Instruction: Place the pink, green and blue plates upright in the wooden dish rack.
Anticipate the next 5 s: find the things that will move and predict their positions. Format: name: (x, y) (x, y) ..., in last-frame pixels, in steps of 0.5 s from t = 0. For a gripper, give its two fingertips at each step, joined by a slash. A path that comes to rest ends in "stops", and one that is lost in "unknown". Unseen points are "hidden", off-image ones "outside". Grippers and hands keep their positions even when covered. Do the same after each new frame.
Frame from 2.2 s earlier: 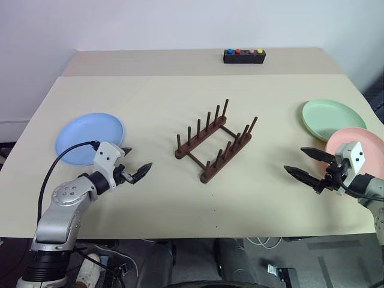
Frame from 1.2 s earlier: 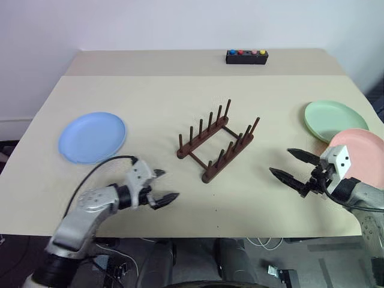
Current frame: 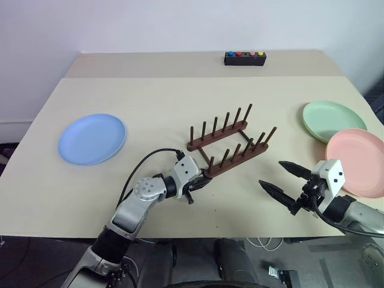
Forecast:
wooden dish rack: (229, 143) (240, 147) (245, 147) (245, 146) (245, 145) (243, 139) (240, 134) stops
pink plate: (360, 162) (360, 162) (360, 162) (360, 162) (360, 162) (360, 162) (360, 162) (359, 162) (358, 163) (347, 125) (330, 62)
left gripper: (208, 171)/(212, 178) (210, 167)/(213, 177) (212, 162)/(214, 175) (207, 171)/(210, 181) (209, 176)/(211, 182) (213, 165)/(215, 169) (208, 158)/(211, 162) (210, 163)/(212, 168) (211, 169)/(213, 175) (213, 171)/(215, 176) (216, 171)/(218, 176)
right gripper: (259, 180)/(278, 161) (254, 192)/(272, 172) (257, 194)/(275, 175) (271, 185)/(280, 175) (278, 173)/(281, 171) (271, 162)/(274, 161) (272, 159)/(275, 157) (299, 164)/(302, 162) (325, 169)/(329, 166) (319, 142)/(325, 139) (303, 94)/(312, 90)

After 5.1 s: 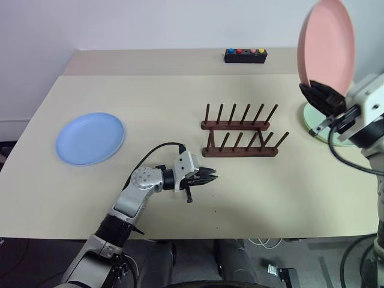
pink plate: (326, 49) (292, 65) (285, 83) (286, 89) (283, 91) (285, 97) (286, 107) (286, 114) (281, 113) stops
green plate: (335, 122) (335, 122) (335, 122) (335, 122) (335, 122) (335, 122) (335, 122) (335, 122) (335, 122) (334, 122) (345, 116)
left gripper: (217, 171)/(218, 176) (211, 165)/(214, 171) (209, 162)/(211, 167) (208, 162)/(211, 167) (209, 163)/(211, 169) (210, 164)/(212, 169) (210, 164)/(212, 170) (210, 164)/(212, 170) (212, 164)/(215, 170) (215, 164)/(218, 169) (217, 164)/(219, 169)
right gripper: (299, 84)/(310, 80) (290, 89)/(301, 86) (290, 97)/(300, 94) (290, 101)/(300, 99) (289, 102)/(299, 100) (293, 104)/(304, 103) (301, 106)/(313, 103) (317, 111)/(333, 105) (322, 146)/(348, 138) (320, 136)/(336, 130) (323, 133)/(331, 129)

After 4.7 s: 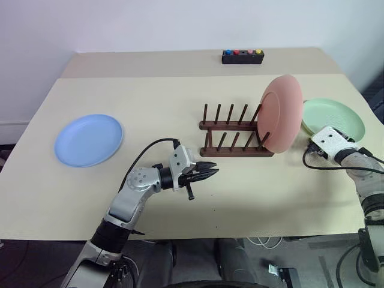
green plate: (333, 121) (353, 112) (367, 12) (261, 53) (240, 85) (245, 90) (248, 92) (250, 107) (250, 113) stops
blue plate: (90, 139) (90, 139) (83, 144) (87, 140) stops
left gripper: (217, 164)/(219, 169) (217, 164)/(219, 169) (214, 162)/(217, 167) (209, 163)/(211, 169) (206, 165)/(209, 170) (206, 160)/(208, 166) (205, 151)/(206, 156) (204, 151)/(206, 157) (205, 152)/(207, 157) (205, 152)/(207, 158) (200, 149)/(202, 155)
right gripper: (320, 132)/(332, 127) (325, 134)/(330, 130) (334, 35)/(342, 31) (253, 75)/(264, 71) (239, 97)/(249, 95) (244, 99)/(254, 97) (247, 99)/(257, 98) (242, 105)/(264, 102) (239, 109)/(264, 101) (245, 109)/(266, 92) (254, 88)/(281, 61)

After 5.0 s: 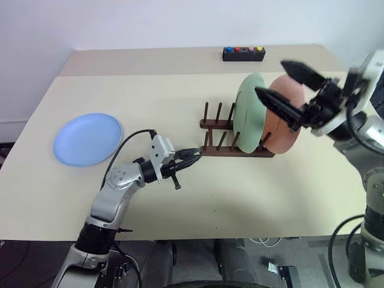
blue plate: (88, 139) (88, 139) (88, 139) (116, 111) (159, 66) (188, 53) (196, 52) (195, 47) (190, 39) (191, 52) (203, 79)
left gripper: (200, 149)/(202, 155) (67, 122)/(107, 113) (57, 133)/(74, 134) (80, 107)/(84, 108) (117, 57)/(121, 56) (142, 41)/(146, 39) (150, 38)/(155, 37) (140, 54)/(151, 55) (122, 80)/(143, 83) (126, 110)/(152, 118) (163, 136)/(182, 151)
right gripper: (254, 88)/(281, 61) (193, 137)/(203, 98) (191, 142)/(200, 104) (192, 133)/(203, 96) (193, 117)/(205, 79) (194, 108)/(201, 82) (196, 108)/(196, 99) (192, 99)/(193, 94) (185, 86)/(191, 80) (185, 87)/(196, 81) (200, 97)/(209, 94)

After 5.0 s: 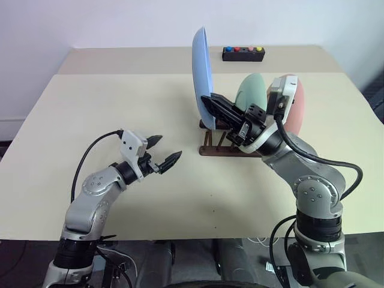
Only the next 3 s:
blue plate: (203, 79) (209, 86) (212, 91) (217, 110) (219, 114) stops
left gripper: (163, 136)/(182, 151) (166, 142)/(184, 158) (167, 144)/(186, 160) (168, 144)/(186, 160) stops
right gripper: (200, 97)/(209, 94) (206, 98)/(215, 95) (210, 100)/(219, 98) (206, 104)/(224, 96) (206, 98)/(228, 85) (213, 84)/(238, 66) (238, 71)/(267, 47)

